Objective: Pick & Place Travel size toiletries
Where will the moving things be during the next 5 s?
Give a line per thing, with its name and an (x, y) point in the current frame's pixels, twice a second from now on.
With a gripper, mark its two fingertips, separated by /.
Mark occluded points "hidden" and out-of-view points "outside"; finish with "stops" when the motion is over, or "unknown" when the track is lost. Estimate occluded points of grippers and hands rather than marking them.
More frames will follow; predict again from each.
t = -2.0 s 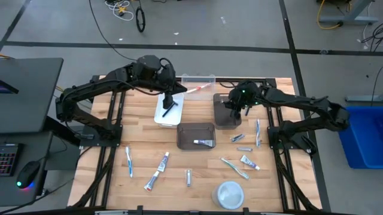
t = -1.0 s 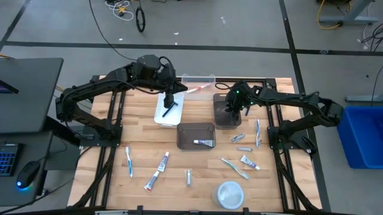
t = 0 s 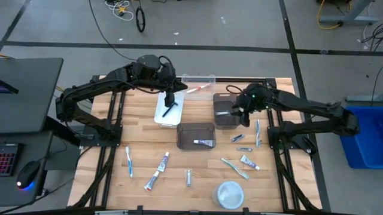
robot's left gripper: (187, 87)/(187, 87) (181, 109)/(181, 110) (175, 116)/(175, 116) (163, 118)/(163, 118) (152, 113)/(152, 114) (147, 122)/(147, 123) (148, 131)/(148, 131) (147, 141)/(147, 141) (149, 147)/(148, 149) (145, 153)/(142, 158) (139, 159)/(132, 165)
robot's right gripper: (232, 115)/(233, 108) (233, 114)/(233, 110) (234, 110)/(234, 110) (242, 110)/(242, 110) (248, 111)/(248, 111) stops

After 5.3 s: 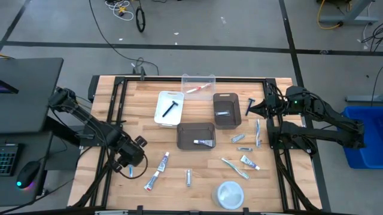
blue and white toothbrush: (129, 162) (129, 162) (129, 162) (129, 162) (129, 162) hidden hidden hidden hidden (160, 137) (162, 128)
robot's left gripper: (138, 158)/(132, 164) (136, 162)/(130, 169) (132, 162)/(126, 167) (131, 160)/(125, 165) (131, 161)/(126, 165) (130, 163)/(128, 165) (132, 168)/(130, 170) (143, 173)/(141, 174) (153, 155)/(151, 157) (159, 141)/(158, 143) (162, 129)/(160, 131)

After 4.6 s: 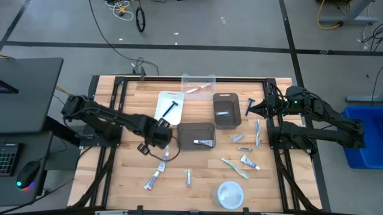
blue and white toothbrush: (160, 137) (163, 126) (165, 120) hidden hidden hidden hidden hidden (147, 146) (148, 147) (157, 144)
robot's left gripper: (160, 139)/(158, 141) (162, 128)/(160, 130) (165, 125)/(165, 127) (166, 118)/(166, 120) (176, 103)/(176, 105) (171, 122)/(171, 124) (147, 141)/(147, 143) (152, 143)/(152, 145) (148, 147)/(148, 149) (143, 148)/(142, 150) (162, 143)/(161, 146)

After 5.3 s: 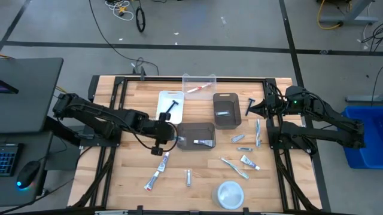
blue and white toothbrush: (170, 138) (155, 142) (162, 124) (170, 106) (177, 91) (183, 84) (190, 76) (195, 72) (198, 74) (204, 79) (204, 83)
robot's left gripper: (174, 136)/(174, 139) (158, 143)/(157, 145) (171, 139)/(170, 142) (180, 111)/(181, 113) (183, 83)/(183, 86) (186, 77)/(187, 79) (193, 72)/(193, 74) (198, 68)/(199, 70) (200, 72)/(200, 74) stops

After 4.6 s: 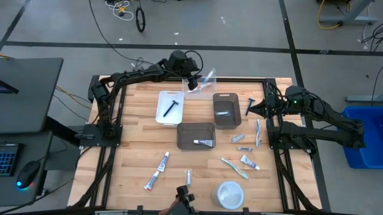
robot's left gripper: (199, 70)/(201, 76) (197, 71)/(199, 77) (193, 81)/(193, 83) (191, 104)/(191, 105) (183, 126)/(183, 126) (176, 137)/(176, 137) (167, 149)/(167, 149) (167, 153)/(163, 155) (166, 154)/(158, 157) (168, 155)/(160, 157) (169, 159)/(161, 161)

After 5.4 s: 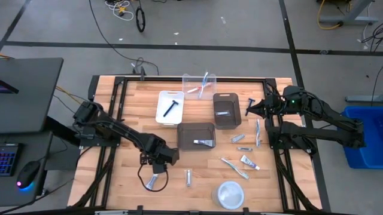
white and blue toothpaste tube: hidden hidden hidden hidden hidden hidden hidden hidden hidden (187, 142) (197, 132)
robot's left gripper: (168, 161)/(160, 162) (167, 161)/(159, 162) (166, 161)/(158, 162) (165, 162)/(157, 162) (163, 162)/(159, 162) (164, 161)/(160, 162) (166, 162)/(162, 163) (160, 160)/(157, 161) (170, 155)/(166, 157) (185, 142)/(182, 144) (196, 128)/(194, 132)

